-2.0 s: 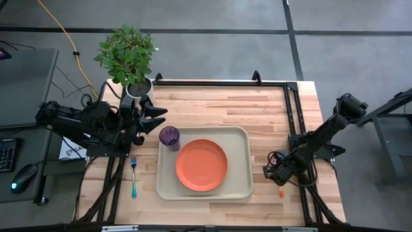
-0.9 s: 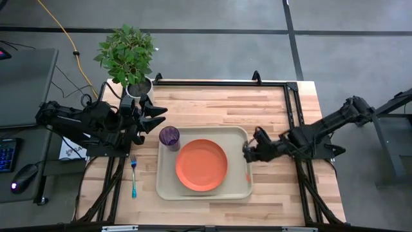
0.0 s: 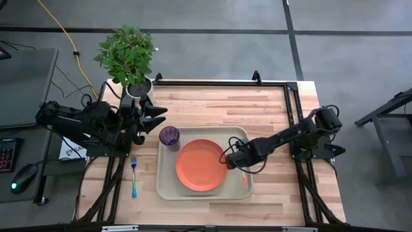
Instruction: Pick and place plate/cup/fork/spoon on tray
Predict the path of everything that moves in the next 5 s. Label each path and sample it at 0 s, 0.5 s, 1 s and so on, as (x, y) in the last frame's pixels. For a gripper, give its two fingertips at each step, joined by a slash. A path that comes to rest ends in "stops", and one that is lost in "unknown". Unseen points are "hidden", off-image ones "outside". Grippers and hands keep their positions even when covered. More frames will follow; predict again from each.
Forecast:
robot's right gripper: (242, 162)/(242, 162) (240, 162)/(240, 162) (241, 162)/(241, 162) (241, 163)/(241, 163) (239, 164)/(239, 164) (240, 164)/(240, 164) (239, 164)/(241, 164) (238, 164)/(242, 164) (238, 164)/(242, 164) (235, 147)/(238, 146) (237, 119)/(238, 115)

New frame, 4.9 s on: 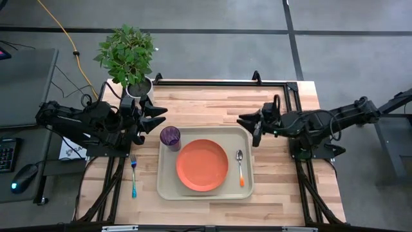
iridescent blue fork: (134, 176) (134, 176) (134, 176) (134, 176) (134, 176) (134, 176) (134, 176) (136, 176) (138, 178) (141, 183) (154, 164)
robot's left gripper: (167, 110)/(165, 118) (167, 110)/(165, 118) (166, 110)/(164, 117) (168, 142)/(168, 144) (140, 170)/(146, 173) (132, 172)/(139, 174) (131, 174)/(138, 175) (136, 176)/(139, 176) (138, 176)/(138, 176) (140, 184)/(140, 184) (164, 163)/(164, 163)

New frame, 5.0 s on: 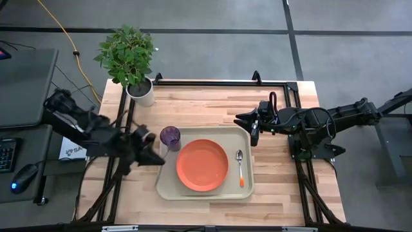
iridescent blue fork: (154, 164) (194, 148) (201, 150) (203, 150) (205, 150) (207, 150) (213, 147) (231, 143) (239, 138) (234, 135) (227, 136)
robot's left gripper: (164, 163)/(164, 163) (194, 152)/(194, 152) (200, 154)/(200, 154) (203, 153)/(203, 153) (204, 154)/(204, 154) (208, 154)/(208, 154) (208, 153)/(208, 153) (203, 126)/(199, 127) (193, 130)/(192, 134) (191, 139)/(192, 144) (197, 142)/(197, 150)
robot's right gripper: (235, 121)/(236, 117) (234, 121)/(235, 118) (220, 132)/(219, 128) (215, 138)/(212, 135) (215, 138)/(212, 135) (211, 141)/(208, 138) (211, 141)/(210, 141) (230, 139)/(230, 139) (234, 135)/(234, 135) (229, 129)/(229, 129) (225, 130)/(225, 130)

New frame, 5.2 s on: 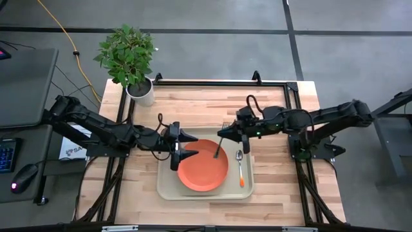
iridescent blue fork: (221, 139) (213, 137) (214, 137) (206, 141) (199, 145) (199, 144) (202, 141) (205, 138) (205, 139) (224, 137) (242, 157)
robot's left gripper: (198, 141)/(199, 152) (208, 152)/(207, 163) (208, 154)/(208, 154) (200, 153)/(200, 153) (177, 172)/(177, 172) (178, 158)/(178, 158) (181, 164)/(181, 164) (182, 163)/(182, 163) (184, 162)/(184, 162) (199, 155)/(195, 153) (206, 146)/(203, 149)
robot's right gripper: (218, 134)/(218, 134) (211, 132)/(211, 132) (211, 132)/(211, 132) (219, 133)/(219, 129) (230, 137)/(226, 129) (214, 132)/(212, 119) (214, 127)/(214, 113) (215, 128)/(214, 119) (215, 127)/(215, 127) (243, 122)/(243, 122) (255, 141)/(255, 141)

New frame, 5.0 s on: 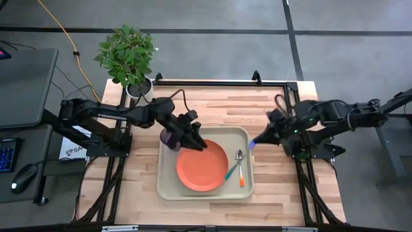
spoon with orange handle: (241, 168) (241, 168) (241, 168) (241, 168) (241, 168) (240, 170) (239, 174) (237, 175) stops
iridescent blue fork: (242, 157) (242, 167) (247, 171) (239, 163) (236, 164) (235, 167) (233, 171) (231, 172) stops
robot's left gripper: (206, 146)/(203, 149) (197, 112)/(197, 120) (183, 116)/(182, 124) (173, 113)/(172, 120) stops
robot's right gripper: (255, 141)/(255, 141) (249, 153)/(249, 153) (251, 157)/(251, 157) (241, 151)/(241, 151) (237, 153)/(237, 153) (235, 155)/(235, 155) (234, 156)/(234, 156) (232, 156)/(232, 156) (231, 158)/(231, 157) stops

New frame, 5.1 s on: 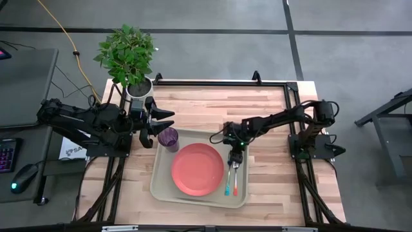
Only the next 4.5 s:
spoon with orange handle: (236, 177) (236, 177) (236, 177) (236, 177) (236, 176) (237, 175) (241, 167) stops
iridescent blue fork: (229, 173) (229, 173) (229, 173) (229, 173) (229, 173) (230, 172) (234, 165) stops
beige tray: (200, 168) (200, 168) (200, 168) (200, 168) (200, 168) (201, 168) (206, 161) stops
orange plate: (198, 169) (198, 169) (198, 169) (198, 169) (198, 169) (198, 168) (203, 163) stops
robot's left gripper: (174, 114)/(174, 121) (174, 114)/(174, 121) (174, 114)/(174, 121) (174, 113)/(174, 120) (174, 112)/(174, 119) (172, 108)/(172, 115) (172, 108)/(172, 115) (168, 111)/(167, 119) (159, 112)/(159, 114) (157, 111)/(157, 111)
robot's right gripper: (231, 160)/(232, 155) (241, 151)/(242, 145) (249, 144)/(251, 140) (242, 156)/(242, 156) (239, 148)/(239, 148) (239, 143)/(239, 143) (240, 131)/(240, 131) (236, 120)/(236, 120) (232, 116)/(232, 116) (228, 113)/(228, 113)

